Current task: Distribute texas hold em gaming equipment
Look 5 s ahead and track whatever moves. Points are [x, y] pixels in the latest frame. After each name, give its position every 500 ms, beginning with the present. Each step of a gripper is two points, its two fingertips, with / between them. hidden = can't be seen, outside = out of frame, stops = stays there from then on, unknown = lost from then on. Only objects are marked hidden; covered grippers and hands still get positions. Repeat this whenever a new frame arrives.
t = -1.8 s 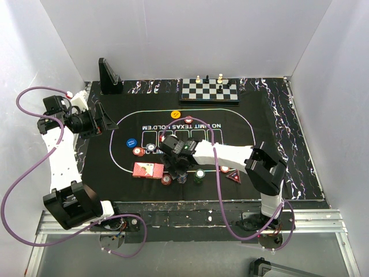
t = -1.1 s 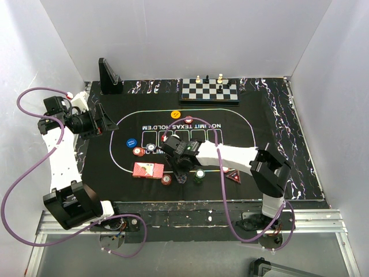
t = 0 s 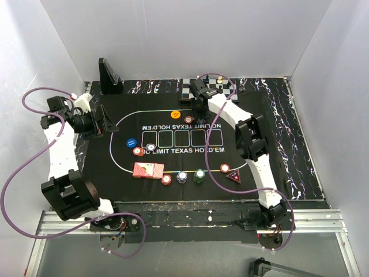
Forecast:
robot's right gripper: [197, 120]/[204, 119] [198, 113]/[205, 113] [198, 118]/[206, 118] [194, 117]/[209, 116] [174, 149]/[190, 142] [172, 176]/[187, 168] [174, 178]/[186, 172] [177, 178]/[184, 174] stops

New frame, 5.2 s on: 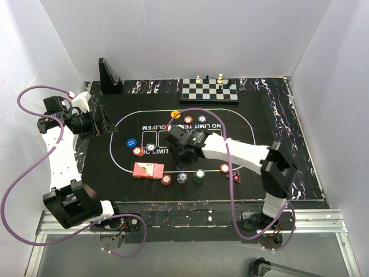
blue and white poker chips: [183, 167] [209, 163] [236, 159] [245, 158] [245, 159] [245, 159] [245, 159] hidden hidden hidden hidden
green poker chips: [199, 174] [199, 174] [199, 174] [199, 174] [199, 174] [199, 174] [199, 174] [199, 174] [198, 172] [188, 162] [171, 148]
robot's right gripper: [179, 167]/[187, 163] [226, 150]/[235, 151] [233, 158]/[241, 159] [241, 155]/[249, 157] [241, 157]/[251, 159] [235, 153]/[250, 157] [197, 166]/[214, 164] [191, 176]/[205, 172] [195, 175]/[203, 173] [185, 159]/[194, 156] [164, 145]/[172, 142]

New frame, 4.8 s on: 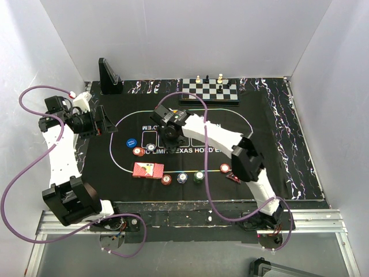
green poker chips: [172, 150] [169, 144] [163, 142] stops
robot's right gripper: [169, 150]/[177, 147] [165, 145]/[172, 143] [159, 143]/[166, 141] [156, 142]/[167, 139] [165, 135]/[180, 130] [189, 179]/[205, 171] [190, 177]/[204, 171] [193, 180]/[204, 175] [195, 180]/[203, 176] [195, 179]/[203, 176] [196, 167]/[204, 165]

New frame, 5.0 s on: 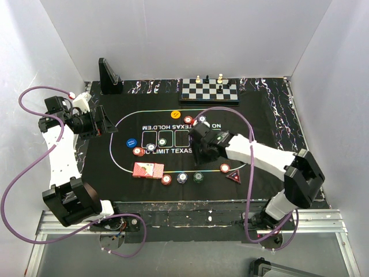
green poker chips: [198, 177] [198, 177] [198, 177] [198, 177] [198, 177] [198, 177] [198, 177] [198, 177] [199, 175] [202, 169] [223, 159]
robot's right gripper: [196, 163]/[205, 161] [211, 126]/[219, 126] [211, 119]/[218, 119] [210, 120]/[224, 121] [201, 119]/[218, 118] [191, 176]/[208, 170] [189, 179]/[204, 173] [191, 179]/[203, 175] [194, 179]/[202, 176] [198, 169]/[207, 167] [223, 155]/[232, 156]

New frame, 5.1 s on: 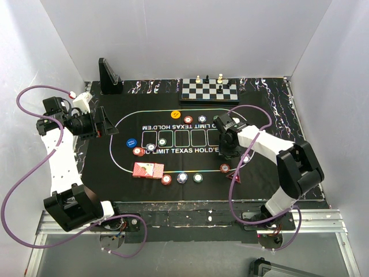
green poker chips: [228, 156] [230, 160] [233, 163] stops
robot's left gripper: [102, 134]/[118, 131] [102, 134]/[118, 130] [102, 133]/[118, 130] [103, 133]/[118, 130] [114, 135]/[128, 137] [139, 149]/[144, 164] [149, 158]/[146, 177] [149, 160]/[146, 178] [149, 161]/[146, 179] [152, 164]/[148, 179] [150, 168]/[148, 178]
robot's right gripper: [224, 156]/[233, 156] [227, 159]/[236, 160] [229, 162]/[237, 162] [229, 163]/[238, 164] [227, 156]/[241, 158] [218, 146]/[232, 147] [209, 146]/[222, 147] [206, 146]/[218, 147] stops

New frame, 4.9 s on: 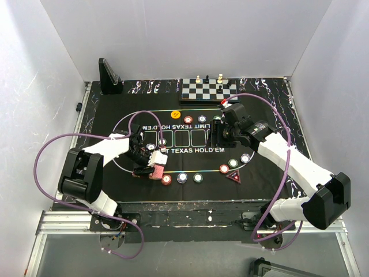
red box of playing cards: [148, 170] [152, 152] [155, 136] [158, 138] [160, 141] [160, 145] [159, 145] [158, 146] [158, 145] [157, 145] [157, 149]
robot's left gripper: [151, 168]/[149, 177] [149, 158]/[148, 169] [155, 131]/[156, 143] [158, 134]/[158, 146] [161, 134]/[162, 146] [161, 127]/[163, 148] [156, 133]/[159, 155] [157, 135]/[159, 157] [155, 136]/[157, 155] [154, 141]/[155, 155] [154, 145]/[155, 159]
robot's right gripper: [207, 145]/[218, 145] [196, 143]/[208, 144] [171, 137]/[180, 142] [162, 136]/[170, 142] [159, 137]/[161, 139] [162, 142]/[163, 143] [159, 145]/[161, 146] [158, 143]/[159, 144] [158, 143]/[159, 144] [157, 142]/[160, 144] [160, 144]/[165, 147]

